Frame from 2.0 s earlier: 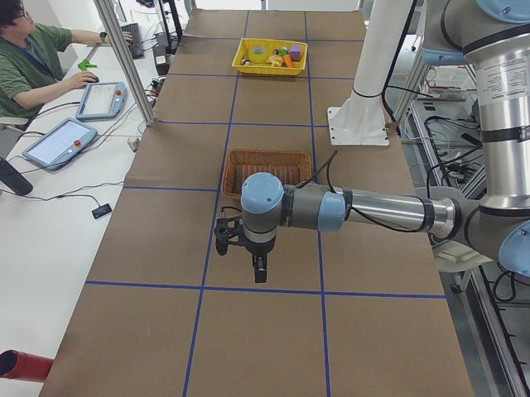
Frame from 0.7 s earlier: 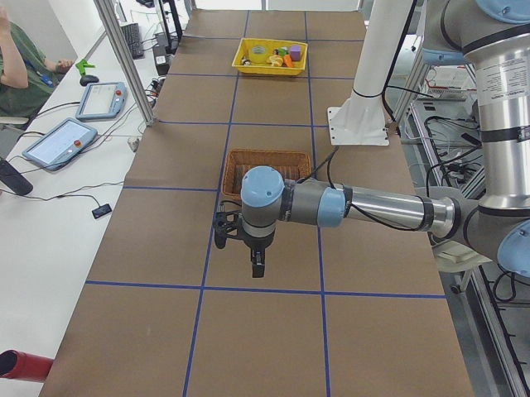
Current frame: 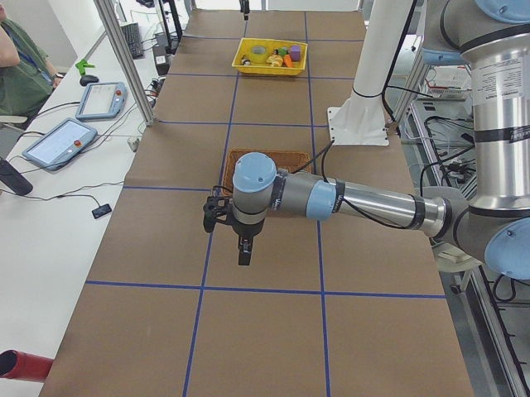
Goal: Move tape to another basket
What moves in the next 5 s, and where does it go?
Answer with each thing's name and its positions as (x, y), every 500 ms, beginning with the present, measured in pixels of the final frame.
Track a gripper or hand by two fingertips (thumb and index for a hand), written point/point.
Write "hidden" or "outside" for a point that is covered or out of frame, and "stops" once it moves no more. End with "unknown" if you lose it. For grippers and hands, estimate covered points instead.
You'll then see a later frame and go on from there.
yellow tape roll: (258, 54) (258, 54) (258, 54) (258, 54) (258, 54) (256, 50) (251, 40) (246, 30) (246, 23) (252, 20) (259, 22)
human hand on the left: (2, 12)/(0, 6) outside outside outside outside outside outside (88, 55)/(92, 61) stops
human hand on the right: (57, 79)/(60, 84) (58, 78)/(61, 83) (58, 78)/(62, 82) (58, 78)/(62, 82) (58, 78)/(61, 82) (58, 78)/(61, 82) outside outside outside outside (78, 63)/(84, 58)
robot's left gripper: (243, 261)/(245, 233) (241, 261)/(244, 233) (240, 262)/(244, 233) (241, 262)/(244, 233) (241, 262)/(244, 233) (241, 261)/(244, 233) (238, 258)/(242, 229) (226, 240)/(232, 213) (223, 194)/(230, 167) (226, 168)/(237, 142) (232, 139)/(237, 113)
robot's right gripper: (243, 18)/(240, 11) (250, 36)/(246, 29) (255, 41)/(248, 35) (258, 45)/(251, 40) (260, 48)/(254, 44) (257, 47)/(255, 45) (249, 33)/(248, 32) (239, 23)/(238, 22) (242, 22)/(241, 23) (247, 18)/(247, 20) (254, 23)/(253, 25)

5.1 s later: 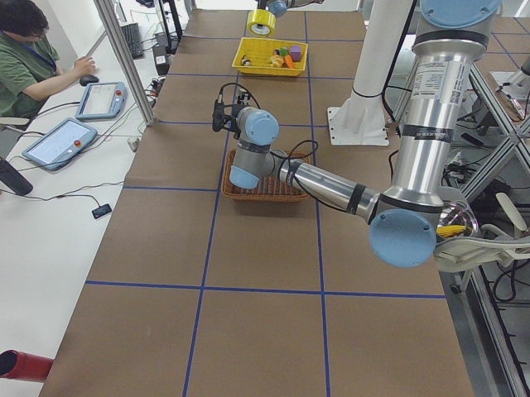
yellow tape roll: (261, 22) (273, 30) (285, 37) (291, 43) (294, 46) (286, 52) (273, 60) (260, 68) (250, 100) (240, 135) (242, 157)
human hand on the left: (89, 58)/(94, 61) (88, 58)/(94, 61) (88, 58)/(94, 60) (86, 57)/(92, 57) (63, 51)/(73, 44) (56, 50)/(69, 40) (59, 51)/(72, 41) (61, 52)/(74, 42) (72, 55)/(83, 51) (83, 58)/(92, 61) (88, 60)/(96, 65)
human hand on the right: (78, 63)/(84, 58) (77, 63)/(83, 58) (77, 64)/(83, 58) (75, 63)/(80, 56) (63, 58)/(73, 50) (60, 56)/(70, 48) (60, 56)/(69, 48) (60, 56)/(69, 49) outside outside outside
robot's left gripper: (235, 126)/(239, 100) (250, 80)/(247, 56) (274, 57)/(270, 35) (282, 52)/(277, 31) (286, 50)/(282, 29) (286, 47)/(286, 41) (292, 48)/(291, 43) (260, 63)/(260, 58) (237, 95)/(237, 89) (233, 128)/(234, 123) (248, 152)/(249, 148)
robot's right gripper: (256, 24)/(255, 26) (268, 33)/(267, 36) (278, 42)/(277, 45) (283, 47)/(282, 50) (286, 50)/(286, 53) (284, 44)/(283, 55) (276, 38)/(275, 53) (248, 28)/(246, 37) (220, 14)/(219, 14) (220, 6)/outside (236, 3)/outside

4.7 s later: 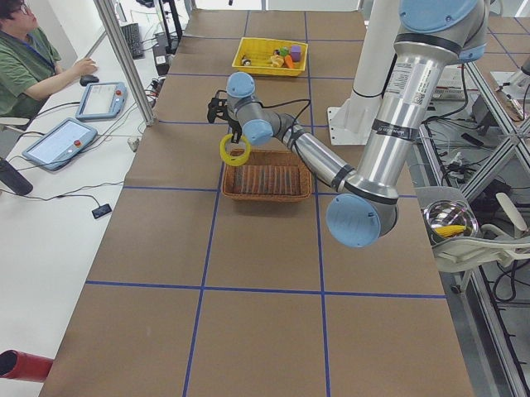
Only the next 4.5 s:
yellow tape roll: (235, 150) (247, 162) (258, 174) (262, 177) stops
human hand on the left: (89, 60)/(96, 65) (88, 60)/(95, 65) (88, 60)/(95, 65) (73, 53)/(78, 54) (52, 43)/(55, 39) (30, 33)/(32, 23) (27, 32)/(28, 21) stops
robot's left gripper: (237, 140)/(238, 136) (256, 159)/(257, 155) (262, 171)/(264, 160) (255, 191)/(259, 171) (234, 257)/(243, 232) (236, 310)/(245, 281) (232, 307)/(241, 278) (229, 301)/(237, 272) stops
robot's right gripper: (226, 4)/outside (241, 3)/outside (248, 4)/outside (251, 2)/outside (253, 4)/outside (260, 9)/(258, 1) (264, 12)/(262, 4) (265, 10)/(264, 2) stops

